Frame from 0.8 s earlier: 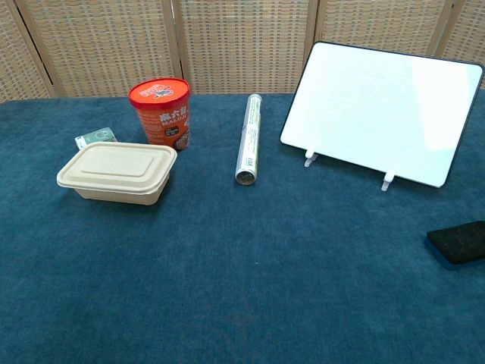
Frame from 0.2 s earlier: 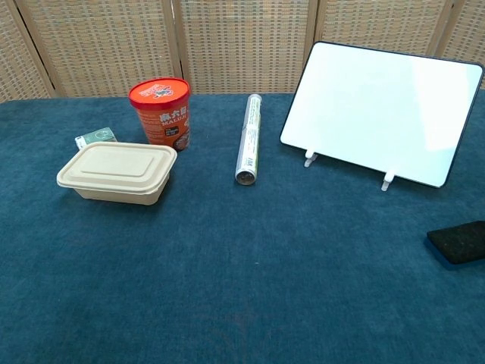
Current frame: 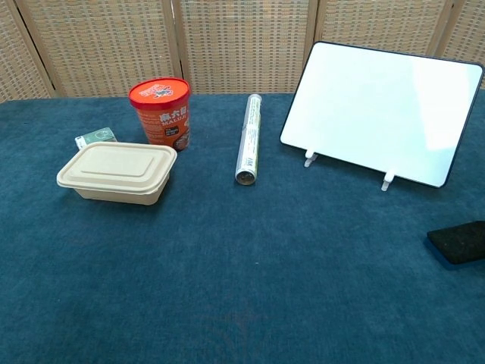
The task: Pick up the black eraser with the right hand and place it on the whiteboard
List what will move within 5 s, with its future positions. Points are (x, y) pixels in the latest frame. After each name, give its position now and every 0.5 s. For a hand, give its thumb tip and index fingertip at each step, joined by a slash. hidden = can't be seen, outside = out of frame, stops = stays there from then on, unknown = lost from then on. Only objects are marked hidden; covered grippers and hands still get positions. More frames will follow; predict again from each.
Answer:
black eraser: (463, 243) (463, 243) (463, 243) (463, 242) (454, 218) (432, 149) (411, 95) (401, 87) (395, 88) stops
robot hand: outside (483, 250)/(446, 199) (479, 264)/(434, 217) (472, 262)/(441, 226) (457, 235)/(445, 206) (428, 167)/(423, 140) (400, 111)/(396, 87) (386, 102)/(382, 80) (391, 111)/(374, 78) (393, 100)/(357, 33) (424, 77)/(421, 0)

